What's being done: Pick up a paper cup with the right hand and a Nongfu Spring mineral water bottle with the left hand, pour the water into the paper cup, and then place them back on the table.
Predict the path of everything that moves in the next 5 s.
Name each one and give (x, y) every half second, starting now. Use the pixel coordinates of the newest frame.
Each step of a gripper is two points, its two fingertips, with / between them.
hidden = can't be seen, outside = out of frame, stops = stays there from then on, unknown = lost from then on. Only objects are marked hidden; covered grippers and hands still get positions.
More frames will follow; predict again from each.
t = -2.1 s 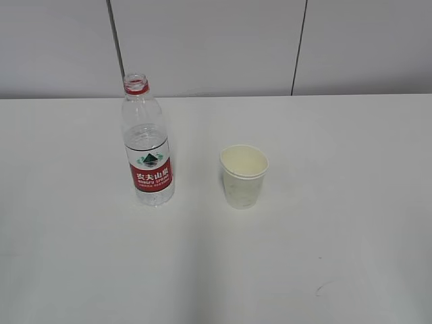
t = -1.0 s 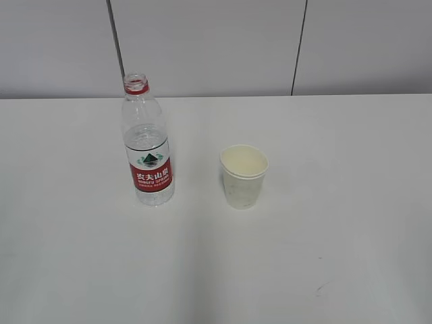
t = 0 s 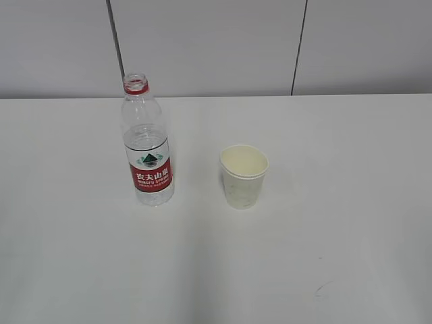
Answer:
robot's left gripper: outside outside outside outside outside outside outside outside outside/(6, 131) (19, 145)/(48, 155) (41, 150)/(67, 160)
robot's right gripper: outside outside outside outside outside outside outside outside (412, 135)/outside (348, 154)/(383, 139) (305, 183)/(332, 165)

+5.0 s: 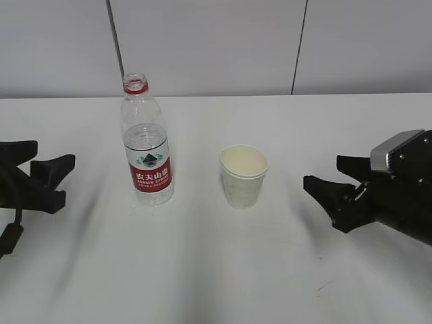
clear water bottle with red label: (147, 143) (147, 143) (147, 143) (147, 143) (147, 143) (147, 143) (147, 143) (146, 141) (140, 137) (136, 133) (128, 122)
white paper cup: (244, 176) (244, 176) (243, 176) (243, 175) (243, 175) (243, 175) (242, 176) (240, 177) (237, 176) (232, 170) (226, 175)
robot's left gripper: (39, 149)/(66, 159) (54, 156)/(80, 166) (57, 156)/(82, 166) (57, 157)/(83, 165) (80, 163)/(102, 172) (99, 169)/(125, 181) (135, 153)/(161, 167) (140, 154)/(165, 167) (141, 155)/(160, 164) (133, 149)/(149, 160) (124, 122)/(138, 141)
robot's right gripper: (309, 181)/(336, 164) (277, 190)/(297, 169) (243, 199)/(260, 178) (222, 190)/(241, 172) (223, 189)/(242, 172) (223, 188)/(241, 173) (223, 189)/(241, 173) (222, 191)/(238, 175) (219, 183)/(235, 166) (214, 185)/(227, 165) (211, 191)/(223, 170)

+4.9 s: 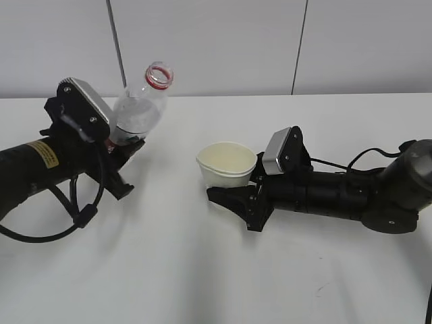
clear water bottle with red label: (130, 122) (122, 121) (116, 113) (118, 112) (123, 115) (124, 116) (125, 117) (125, 117) (125, 115) (125, 113) (124, 111)
white paper cup: (227, 175) (218, 176) (200, 180) (197, 173) (198, 179) (198, 183) (197, 185) (196, 187) stops
robot's left gripper: (125, 123)/(139, 141) (121, 114)/(133, 135) (115, 102)/(125, 124) (113, 97)/(121, 119) (114, 97)/(120, 118) (113, 96)/(118, 117) (113, 95)/(117, 117) (112, 94)/(115, 115) (111, 91)/(114, 112) (111, 89)/(114, 110) (110, 86)/(114, 107)
robot's right gripper: (211, 191)/(223, 170) (204, 192)/(214, 171) (183, 205)/(192, 181) (183, 186)/(194, 165) (186, 197)/(196, 174) (188, 200)/(198, 177) (188, 206)/(197, 182) (186, 209)/(193, 184) stops

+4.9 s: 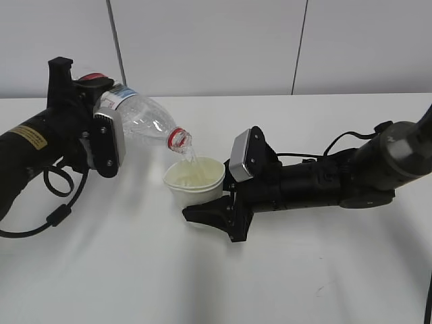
clear water bottle with red label: (124, 110) (124, 116) (135, 130) (145, 143) stops
white paper cup: (196, 191) (198, 182) (223, 147) (247, 115) (246, 136) (242, 151) stops
robot's left gripper: (110, 86)/(114, 107) (113, 96)/(120, 118) (127, 119)/(146, 129) (147, 161)/(163, 169) (148, 161)/(164, 169) (146, 161)/(165, 170) (135, 164)/(162, 177) (101, 176)/(132, 190) (29, 164)/(66, 171) (31, 147)/(65, 152) (36, 133)/(68, 137)
robot's right gripper: (186, 211)/(193, 186) (185, 202)/(194, 178) (194, 157)/(210, 140) (227, 126)/(248, 117) (229, 152)/(249, 143) (222, 160)/(244, 147) (230, 172)/(256, 158) (257, 172)/(286, 161) (320, 155)/(351, 152) (325, 148)/(355, 146) (335, 139)/(368, 136)

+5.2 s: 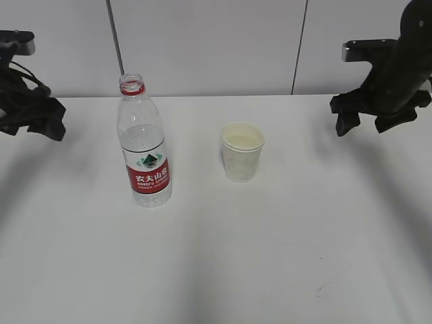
robot's left gripper: (25, 128)/(56, 132) outside/(15, 141) outside outside outside stops
robot's right gripper: (342, 132)/(376, 128) (360, 143)/(396, 138) (370, 131)/(409, 127) (425, 162)/outside outside outside stops

